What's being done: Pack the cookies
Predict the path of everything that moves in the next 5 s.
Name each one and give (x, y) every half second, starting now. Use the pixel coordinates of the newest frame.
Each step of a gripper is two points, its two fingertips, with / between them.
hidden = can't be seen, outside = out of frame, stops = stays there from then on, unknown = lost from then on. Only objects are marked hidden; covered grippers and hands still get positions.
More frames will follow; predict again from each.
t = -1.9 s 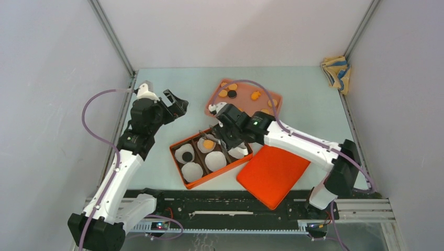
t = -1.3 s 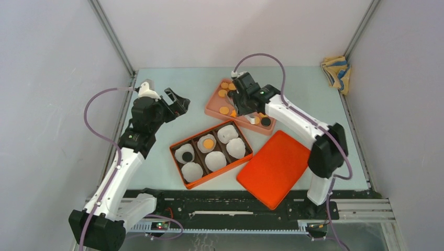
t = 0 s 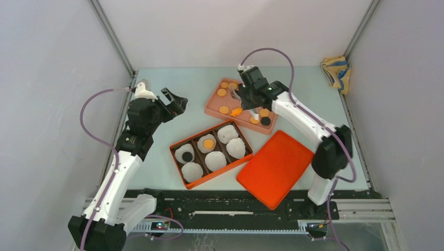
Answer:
metal tongs: (243, 103) (234, 137) (239, 139) (237, 131) (233, 118) (233, 122) (233, 121) (234, 121) (232, 119) (239, 119) (249, 110)
black round cookie: (236, 92) (222, 127) (229, 134) stops
robot's right gripper: (243, 106)/(249, 105) (237, 142)/(243, 139) (240, 143)/(247, 139) (238, 132)/(248, 127) (234, 125)/(243, 121) (232, 125)/(241, 122) (230, 120)/(238, 116) (233, 125)/(240, 122) (232, 122)/(238, 119) (243, 119)/(248, 117) (247, 119)/(253, 117)

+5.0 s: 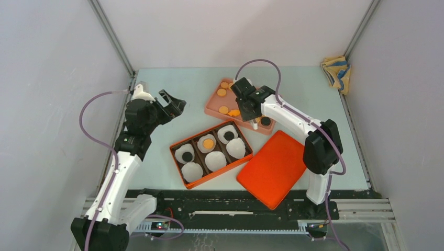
metal tongs: (250, 110) (261, 103) (260, 99) (258, 98) (258, 102) (238, 132) (215, 167) (215, 164) (221, 140) (234, 119) (232, 114)
orange fish-shaped cookie: hidden (255, 95) hidden hidden hidden (220, 128) (195, 168) (191, 174) stops
robot's right gripper: (247, 119)/(253, 117) (261, 112)/(267, 111) (257, 108)/(266, 107) (256, 105)/(262, 105) (256, 110)/(262, 109) (236, 137)/(242, 134) (218, 171)/(222, 166) (213, 175)/(219, 168) (226, 138)/(234, 133) (236, 122)/(245, 120) (233, 116)/(241, 114)

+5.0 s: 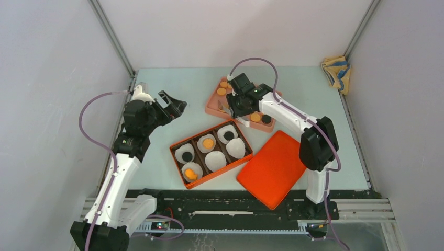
metal tongs: (232, 114) (231, 115) (234, 113) (242, 108) (250, 121) (250, 122) (251, 125) (253, 128) (248, 127) (238, 138) (230, 166)
orange fish-shaped cookie: hidden hidden hidden (238, 110) (240, 111) hidden hidden hidden hidden (226, 116) (213, 152)
robot's right gripper: (233, 117)/(242, 114) (232, 121)/(238, 118) (236, 116)/(241, 114) (241, 111)/(246, 110) (250, 128)/(257, 125) (251, 127)/(259, 124) (251, 127)/(258, 125) (251, 131)/(261, 129) (250, 129)/(256, 128) (235, 135)/(241, 132) (235, 172)/(240, 168)

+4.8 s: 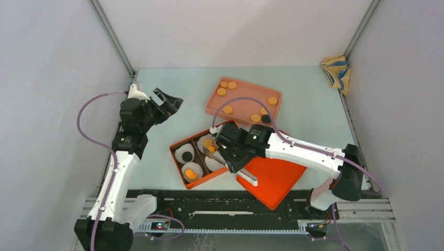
metal tongs: (230, 166) (231, 168) (230, 158) (252, 128) (266, 116) (268, 121) (264, 117) (248, 146) (246, 159) (250, 158) (256, 148)
orange fish-shaped cookie: (212, 148) (216, 160) (216, 163) stops
round golden cookie: (264, 111) (264, 111) (264, 111) hidden hidden hidden (258, 97) (236, 132) (235, 146) (240, 151) (239, 154)
robot's right gripper: (233, 170)/(238, 166) (233, 176)/(240, 170) (230, 163)/(238, 158) (253, 128)/(262, 126) (267, 121)/(276, 121) (264, 126)/(273, 125) (264, 120)/(271, 120) (241, 147)/(247, 144) (250, 165)/(256, 161) (250, 163)/(259, 159) (253, 156)/(261, 153)

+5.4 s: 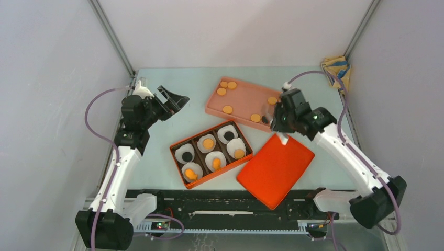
metal tongs: (275, 123) (287, 118) (295, 115) (298, 113) (301, 112) (301, 112) (301, 112) (301, 112) (304, 103) (307, 94) (307, 94)
pink tray: (243, 104) (243, 104) (244, 104) (244, 102) (245, 97) (245, 87) stops
orange box lid: (275, 169) (275, 169) (275, 169) (275, 169) (275, 169) (275, 169) (275, 169) (275, 170) (275, 158) (275, 146) (275, 146)
robot's left gripper: (177, 106)/(187, 98) (180, 105)/(187, 99) (180, 105)/(189, 99) (184, 106)/(193, 100) (184, 106)/(193, 100) (185, 107)/(194, 101) (191, 109)/(201, 103) stops
robot's right gripper: (272, 127)/(279, 128) (283, 105)/(288, 106) (292, 118)/(303, 120) (267, 117)/(267, 117) (258, 120)/(258, 120) (267, 116)/(273, 116) (280, 140)/(288, 139) (271, 137)/(278, 137) (256, 119)/(263, 119) (256, 120)/(263, 120) (254, 131)/(261, 130)

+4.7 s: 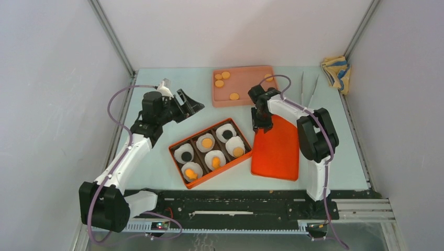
orange box lid: (275, 146) (275, 146) (283, 135) (278, 134) (269, 133) (259, 136) (250, 141) (245, 139) (224, 90) (218, 91) (219, 96)
robot's left gripper: (193, 111)/(203, 105) (192, 111)/(203, 105) (204, 107)/(214, 101) (221, 106)/(230, 101) (226, 110)/(236, 106) (230, 115)/(240, 110) (237, 110)/(238, 110) (230, 109)/(232, 109) (211, 71)/(212, 70) (203, 73)/(204, 72) (202, 75)/(203, 73)
robot's right gripper: (257, 132)/(264, 132) (254, 131)/(256, 131) (261, 122)/(261, 122) (246, 118)/(246, 118) (241, 120)/(241, 120) (232, 123)/(232, 123) (223, 123)/(223, 123) (221, 123)/(233, 115) (229, 143)/(241, 130) (222, 131)/(231, 120) (227, 119)/(228, 118)

